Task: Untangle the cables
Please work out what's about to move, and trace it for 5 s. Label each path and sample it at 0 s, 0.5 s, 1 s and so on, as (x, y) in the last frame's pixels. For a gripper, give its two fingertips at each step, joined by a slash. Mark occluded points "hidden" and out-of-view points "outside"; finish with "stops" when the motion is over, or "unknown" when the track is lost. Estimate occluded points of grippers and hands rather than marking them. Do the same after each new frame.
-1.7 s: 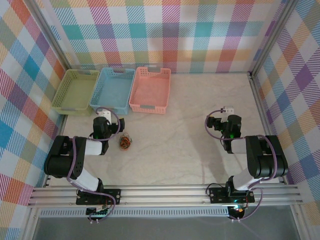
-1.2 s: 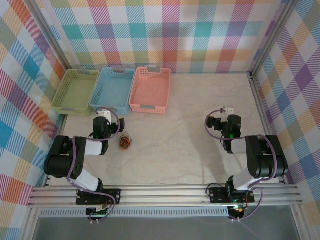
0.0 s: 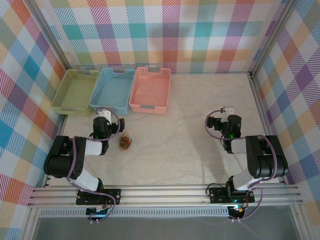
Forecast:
green plastic basket: (77, 92) (77, 92) (77, 92) (77, 92) (77, 92) (78, 92) (93, 94) (106, 94) (112, 93) (119, 91) (123, 91)
blue plastic basket: (114, 90) (114, 90) (114, 90) (114, 90) (114, 90) (114, 90) (129, 90) (141, 90) (148, 89) (155, 89) (159, 89)
pink plastic basket: (150, 89) (150, 89) (150, 89) (150, 89) (150, 89) (151, 89) (166, 88) (177, 86) (185, 86) (192, 86) (196, 86)
robot's left gripper: (103, 119)/(120, 119) (87, 96)/(104, 89) (88, 94)/(101, 86) (86, 89)/(98, 82) (91, 93)/(101, 88) (96, 94)/(104, 90) (111, 93)/(117, 91) (126, 95)/(128, 95) (135, 95)/(137, 95) (141, 94)/(142, 94) (137, 91)/(147, 89)
robot's right gripper: (211, 115)/(227, 115) (223, 100)/(240, 106) (214, 108)/(228, 112) (211, 111)/(225, 115) stops

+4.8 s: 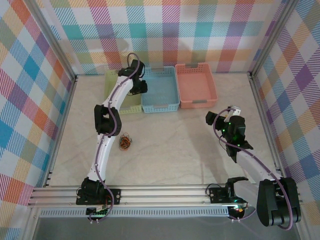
tangled orange, black and green cables: (125, 142) (125, 142) (125, 142) (126, 142) (133, 142) (157, 142) (165, 142) stops
robot's left gripper: (140, 92)/(144, 92) (128, 80)/(141, 78) (113, 125)/(126, 119) (113, 143)/(125, 136) (128, 142)/(135, 139) (160, 141)/(166, 141) (153, 132)/(166, 130) (153, 136)/(160, 134) (157, 135)/(162, 134) stops
robot's right gripper: (210, 112)/(225, 116) (210, 112)/(224, 116) (210, 112)/(224, 116) (210, 112)/(224, 116) (210, 112)/(224, 116) (210, 112)/(224, 116) (209, 113)/(222, 116) (181, 120)/(190, 117) (172, 126)/(178, 122) (165, 129)/(169, 127) (165, 134)/(169, 132)

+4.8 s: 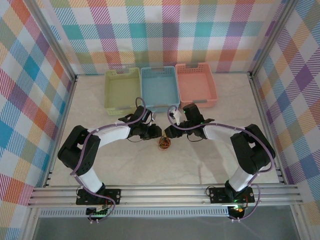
robot's right gripper: (164, 132)/(169, 130) (165, 137)/(168, 134) (166, 140)/(168, 137) (168, 137)/(168, 137) (168, 133)/(168, 133) stops

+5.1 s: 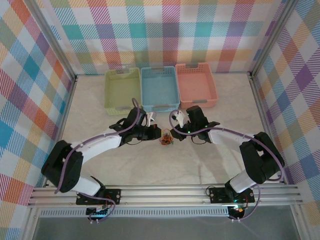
tangled orange, black and green cables: (166, 139) (162, 144) (163, 143) (165, 142) (170, 134) (170, 141) (174, 134) (176, 129) (174, 133) stops
robot's left gripper: (162, 134)/(162, 134) (159, 131)/(159, 131) (161, 132)/(161, 132) (163, 134)/(163, 134) (166, 136)/(167, 136) (168, 138)/(168, 138) (175, 147)/(175, 147) (162, 141)/(162, 141) (151, 136)/(151, 136) (150, 133)/(155, 133) (159, 142)/(165, 141)
robot's right gripper: (171, 132)/(172, 131) (170, 131)/(174, 127) (165, 139)/(167, 134) (166, 132)/(168, 128) (170, 126)/(173, 124) (166, 131)/(169, 126) (170, 124)/(175, 121) (177, 120)/(183, 117) stops

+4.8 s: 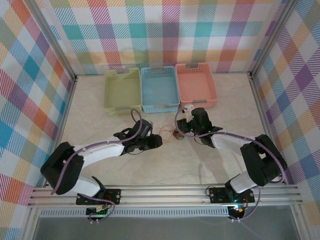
tangled orange, black and green cables: (174, 134) (174, 134) (174, 134) (174, 134) (174, 134) (174, 133) (156, 138) (164, 145) (173, 152) (167, 154) (166, 149)
robot's left gripper: (155, 143)/(161, 142) (164, 140)/(169, 138) (161, 139)/(167, 137) (162, 140)/(167, 137) (166, 137)/(167, 136) (166, 133)/(166, 133) (162, 122)/(162, 122) (160, 129)/(160, 129) (167, 133)/(167, 134) (170, 142)/(170, 142) (157, 144)/(157, 144)
robot's right gripper: (179, 121)/(184, 119) (178, 121)/(183, 119) (178, 121)/(183, 119) (178, 121)/(183, 119) (178, 121)/(183, 119) (177, 122)/(182, 119) (173, 123)/(180, 119) (166, 129)/(171, 123) (165, 129)/(170, 122) (175, 121)/(182, 117) (182, 118)/(189, 116)

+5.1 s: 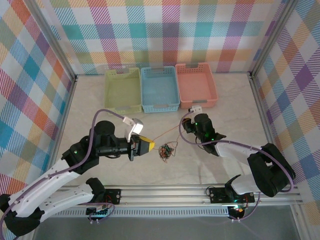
tangled orange, black and green cables: (167, 148) (159, 147) (142, 144) (123, 148) (132, 139) (141, 133) (153, 140) (152, 138) (158, 142) (170, 149) (171, 145)
robot's left gripper: (154, 144)/(154, 144) (139, 142)/(139, 142) (132, 136)/(132, 136) (122, 132)/(122, 132) (149, 124)/(149, 124) (142, 119)/(142, 119) (141, 120)/(141, 120) (146, 119)/(146, 119) (156, 122)/(156, 122) (167, 127)/(167, 127) (169, 121)/(169, 121)
robot's right gripper: (185, 117)/(192, 116) (193, 116)/(200, 116) (196, 117)/(203, 117) (197, 119)/(204, 119) (195, 117)/(206, 117) (195, 118)/(206, 118) (184, 120)/(193, 119) (169, 127)/(174, 123) (160, 138)/(163, 132) (159, 136)/(162, 129) (159, 137)/(161, 132)

